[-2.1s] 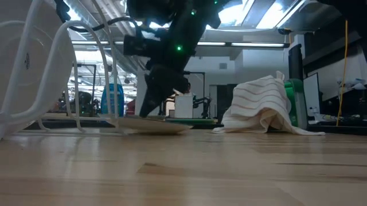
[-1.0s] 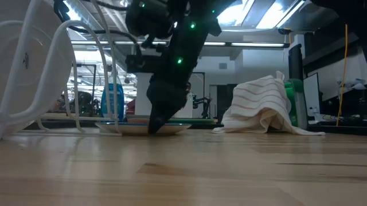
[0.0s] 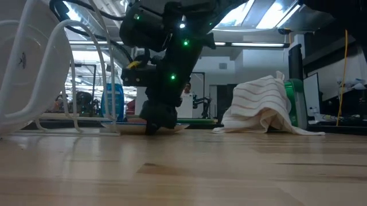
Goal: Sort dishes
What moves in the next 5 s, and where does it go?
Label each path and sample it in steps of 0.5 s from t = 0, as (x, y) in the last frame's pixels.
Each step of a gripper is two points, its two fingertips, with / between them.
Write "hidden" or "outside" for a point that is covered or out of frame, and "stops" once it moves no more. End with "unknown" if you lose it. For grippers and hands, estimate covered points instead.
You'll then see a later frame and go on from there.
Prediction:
white plate with blue rim: (145, 128) (156, 125) (155, 116) (150, 106) (136, 95) (128, 89) (130, 89) (130, 89) (130, 89) (131, 89) (135, 89)
white plate with crossed logo: (25, 63) (25, 63) (25, 63) (25, 63) (25, 63) (25, 63) (25, 63) (24, 62) (21, 61) (16, 56) (14, 55)
robot's left gripper: (72, 24)/(71, 17) (72, 23)/(71, 16) (72, 23)/(71, 16) (75, 21)/(73, 15) (89, 11)/(85, 6) (92, 20)/(88, 16) (100, 27)/(96, 20) (108, 51)/(102, 46) (110, 65)/(102, 60) (110, 78)/(103, 75) (113, 77)/(112, 77)
robot's right gripper: (151, 138)/(152, 134) (156, 131)/(156, 129) (150, 112)/(150, 111) (143, 94)/(144, 93) (129, 69)/(130, 69) (126, 58)/(127, 58) stops

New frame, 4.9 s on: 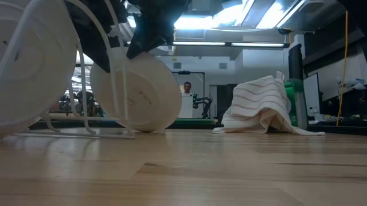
white plate with blue rim: (136, 89) (132, 87) (130, 78) (137, 41) hidden hidden hidden (69, 27) (62, 58) (50, 65) (40, 68)
robot's left gripper: (113, 79)/(112, 78) (113, 71)/(113, 71) (117, 61)/(117, 61) (134, 24)/(134, 23) outside outside outside outside (92, 6)/(93, 4) (87, 10)/(91, 4) (83, 7)/outside
robot's right gripper: (127, 57)/(129, 57) (136, 53)/(139, 54) (159, 42)/(161, 42) (185, 39)/(187, 38) (206, 30)/(208, 27) (220, 36)/(222, 33) (228, 52)/(230, 48) (224, 53)/(226, 50) stops

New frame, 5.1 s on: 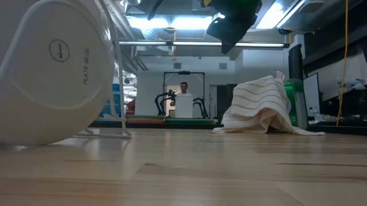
robot's left gripper: (76, 2)/outside outside outside outside outside (88, 16)/(90, 10) (93, 51)/(94, 46) (96, 66)/(97, 61) (96, 64)/(97, 60) (91, 61)/(92, 57) (90, 62)/(92, 57)
robot's right gripper: (224, 54)/(226, 51) (225, 56)/(227, 53) (225, 57)/(227, 54) (226, 58)/(228, 55) (239, 42)/(241, 40) (266, 10)/(269, 10) (246, 39)/(247, 42) (236, 45)/(235, 49) (241, 48)/(240, 51) (262, 43)/(260, 46) (279, 40)/(277, 44)

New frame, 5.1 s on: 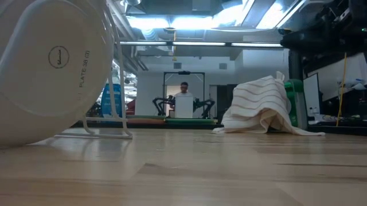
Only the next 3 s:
robot's left gripper: (90, 61)/(92, 58) (89, 65)/(91, 62) (85, 76)/(86, 75) stops
robot's right gripper: (282, 39)/(280, 43) (287, 48)/(285, 52) (287, 49)/(285, 53) (293, 68)/(290, 71) stops

